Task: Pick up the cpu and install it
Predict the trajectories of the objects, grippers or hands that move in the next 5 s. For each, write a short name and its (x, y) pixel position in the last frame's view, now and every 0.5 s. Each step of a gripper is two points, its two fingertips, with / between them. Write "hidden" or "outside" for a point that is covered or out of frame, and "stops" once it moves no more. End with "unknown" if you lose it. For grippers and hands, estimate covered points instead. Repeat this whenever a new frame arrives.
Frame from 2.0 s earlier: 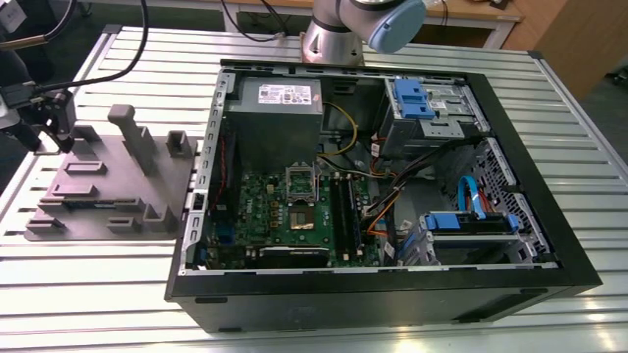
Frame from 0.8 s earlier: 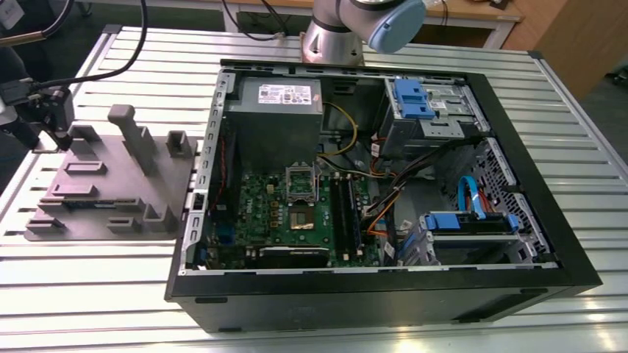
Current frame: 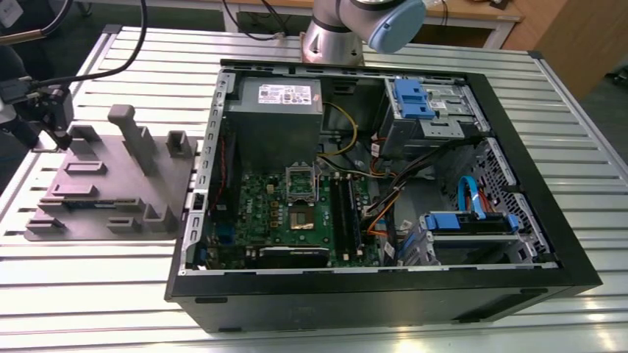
square silver cpu: (46, 142) (46, 142) (45, 141) (44, 141) (44, 139) (42, 138) (41, 137) (40, 136) stops

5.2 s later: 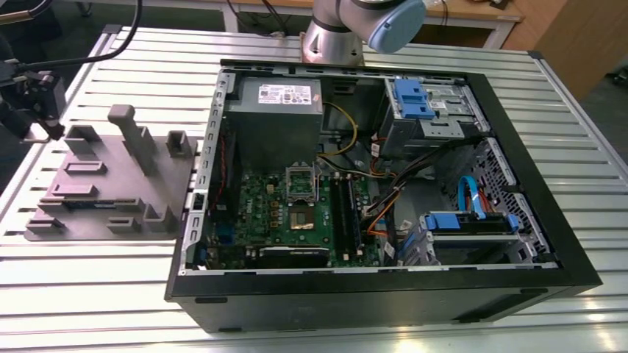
square silver cpu: (36, 132) (35, 131) (34, 130) (32, 128) (31, 127) (31, 127) (30, 126) (28, 124) stops
gripper: (64, 144)/(37, 144) (63, 142)/(35, 142) (62, 141)/(34, 141) (61, 140)/(33, 140) (61, 139)/(33, 139) (60, 138)/(32, 138) (59, 137)/(30, 137) (57, 135)/(29, 135) stops

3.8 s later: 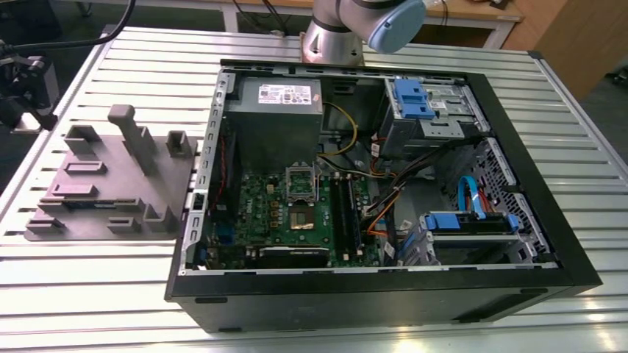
square silver cpu: (27, 124) (27, 122) (26, 121) (25, 120) (24, 119) (22, 117) (20, 115) (18, 113) (16, 111) (14, 109) (12, 106)
gripper: (57, 134)/(28, 134) (56, 134)/(27, 134) (55, 132)/(26, 133) (55, 132)/(26, 132) (54, 131)/(25, 131) (53, 130)/(24, 130) (52, 128)/(22, 128) (50, 125)/(20, 125) (47, 123)/(17, 123) (45, 120)/(15, 120) (44, 119)/(13, 119)

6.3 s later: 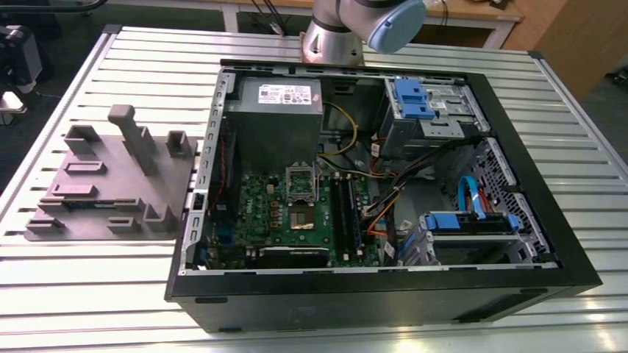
square silver cpu: (10, 102) (9, 101) (8, 99) (7, 98) (5, 96) (4, 94) (2, 93) (1, 91) stops
gripper: (41, 115)/(10, 115) (40, 114)/(9, 114) (39, 113)/(8, 113) (38, 112)/(7, 112) (37, 110)/(5, 110) (35, 108)/(4, 108) (33, 106)/(2, 106) (32, 104)/outside (29, 102)/outside stops

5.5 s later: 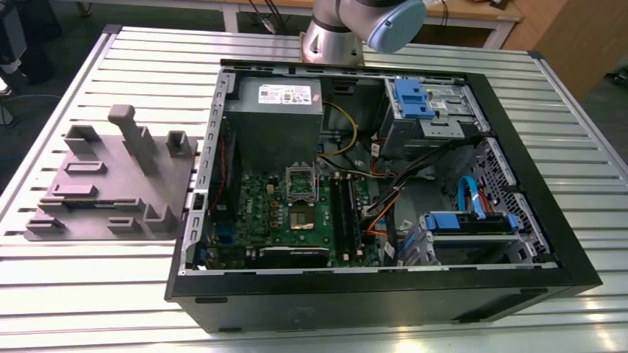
gripper: (27, 98)/outside (27, 98)/outside (33, 98)/(0, 98) (37, 98)/(4, 98) (34, 95)/(1, 95) (31, 91)/outside (30, 90)/outside (32, 90)/outside (36, 90)/(2, 90) stops

